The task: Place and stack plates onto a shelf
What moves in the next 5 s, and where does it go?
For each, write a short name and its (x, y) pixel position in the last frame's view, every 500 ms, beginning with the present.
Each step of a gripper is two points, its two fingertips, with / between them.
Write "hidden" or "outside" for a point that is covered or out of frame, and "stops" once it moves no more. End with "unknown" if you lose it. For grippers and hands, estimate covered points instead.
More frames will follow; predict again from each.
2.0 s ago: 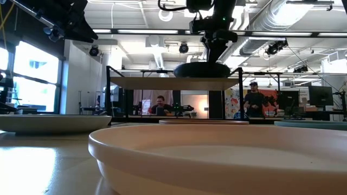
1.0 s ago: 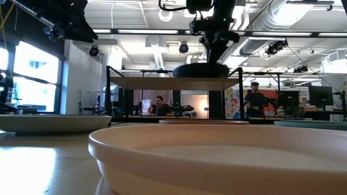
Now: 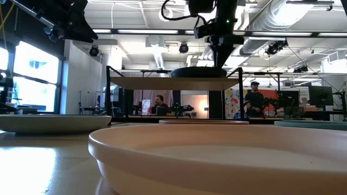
off-white plate: (50, 123) (50, 123) (50, 123) (50, 123) (50, 123) (50, 123) (50, 123) (50, 123) (50, 123) (52, 124) (57, 115)
robot's left gripper: (94, 42)/(98, 39) (97, 44)/(100, 38) (79, 68)/(83, 61) (57, 84)/(62, 80) (54, 93)/(60, 90) (49, 105)/(55, 104) (45, 113)/(49, 113) (45, 119)/(49, 119) (44, 122)/(47, 122) (46, 121)/(46, 121) (48, 112)/(49, 112)
robot's right gripper: (218, 70)/(217, 69) (220, 58)/(220, 58) (219, 50)/(220, 52) (215, 44)/(217, 46) (216, 36)/(217, 39) (212, 35)/(213, 37) stops

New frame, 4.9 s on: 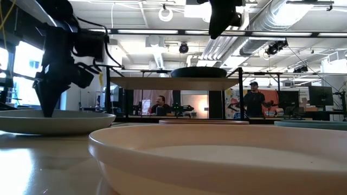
off-white plate: (53, 122) (72, 90) (93, 64) (117, 59) (135, 51) (147, 44) (155, 40) (157, 39) (160, 41) (170, 44) (185, 47)
robot's left gripper: (47, 116)/(47, 116) (54, 96)/(54, 96) (81, 66)/(81, 66) (98, 56)/(99, 56) (115, 46)/(115, 46) (128, 39)/(128, 39) (131, 37)/(131, 37) (131, 37)/(132, 37) (136, 38)/(139, 36) (135, 28)/(139, 24) (134, 27)/(137, 23)
robot's right gripper: (211, 35)/(213, 38) (208, 35)/(210, 39) (180, 18)/(184, 27) (162, 5)/(167, 10) (168, 15)/(174, 20) (174, 23)/(180, 27) (176, 25)/(178, 27) (180, 30)/(180, 30) (180, 30)/(180, 30) (189, 37)/(189, 37) (202, 42)/(202, 42)

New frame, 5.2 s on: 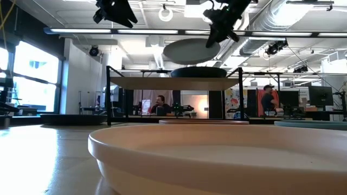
off-white plate: (191, 51) (197, 55) (200, 60) hidden hidden hidden hidden hidden hidden hidden hidden
robot's left gripper: (133, 27)/(137, 23) (132, 28)/(136, 24) (131, 28)/(135, 25) (130, 28)/(135, 26) (130, 29)/(134, 27) (130, 29)/(134, 27) (130, 29)/(134, 27) (123, 36)/(127, 34) (111, 44)/(115, 40) (100, 45)/(103, 41) (68, 51)/(66, 45)
robot's right gripper: (207, 47)/(207, 47) (214, 53)/(214, 53) (213, 64)/(213, 64) (212, 72)/(212, 72) (213, 73)/(213, 73) (213, 73)/(213, 73) (211, 72)/(214, 74) (213, 58)/(216, 61) (220, 42)/(222, 47) (230, 24)/(230, 31) (227, 22)/(230, 29)

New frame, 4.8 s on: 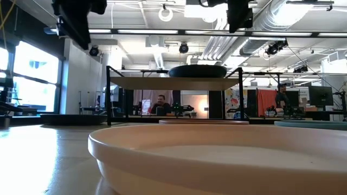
light green plate: hidden hidden hidden hidden hidden hidden hidden (66, 74) (99, 63) (139, 50) (146, 45)
robot's left gripper: (87, 49)/(88, 44) (40, 57)/(32, 50) outside outside outside outside outside (55, 77)/(55, 77) (110, 53)/(110, 53) (125, 43)/(125, 43) (126, 39)/(126, 39)
robot's right gripper: (230, 25)/(231, 31) (229, 19)/(233, 25) (226, 12)/(230, 18) (225, 11)/(230, 18) (225, 11)/(229, 18) (221, 10)/(225, 17) (219, 12)/(223, 18) (215, 16)/(219, 21) (209, 27)/(213, 31) (208, 41)/(211, 42) (202, 44)/(205, 45)

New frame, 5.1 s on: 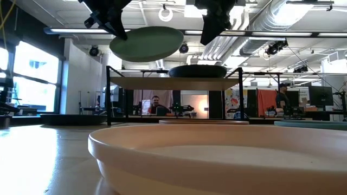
light green plate: (146, 44) (148, 48) (153, 42) (159, 37) (161, 35) (165, 38) (177, 33) (188, 40) (198, 51) (199, 56) (198, 60)
robot's left gripper: (126, 39)/(126, 39) (126, 39)/(126, 39) (134, 32)/(134, 32) (136, 31)/(136, 31) (139, 27)/(139, 27) (144, 30)/(146, 29) (145, 23)/(148, 20) (142, 12)/(145, 9) (142, 13)/(145, 10) stops
robot's right gripper: (202, 44)/(204, 45) (185, 32)/(187, 33) (181, 28)/(183, 28) (182, 28)/(184, 29) (182, 28)/(183, 28) (184, 30)/(184, 30) (193, 26)/(193, 26) (207, 33)/(207, 33) (219, 53)/(219, 53) (217, 53)/(217, 53) (215, 62)/(215, 62)

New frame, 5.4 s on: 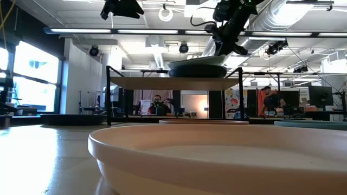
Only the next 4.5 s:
robot's left gripper: (140, 17)/(144, 14) (140, 17)/(144, 14) (140, 17)/(144, 14) (140, 17)/(144, 14) (136, 24)/(140, 22) (103, 53)/(105, 52) (71, 72)/(72, 72) (57, 96)/(58, 97) (61, 100)/(62, 101) (62, 109)/(65, 110)
robot's right gripper: (214, 62)/(214, 62) (216, 63)/(216, 63) (215, 63)/(215, 63) (213, 61)/(217, 64) (209, 51)/(213, 55) (206, 47)/(210, 51) stops

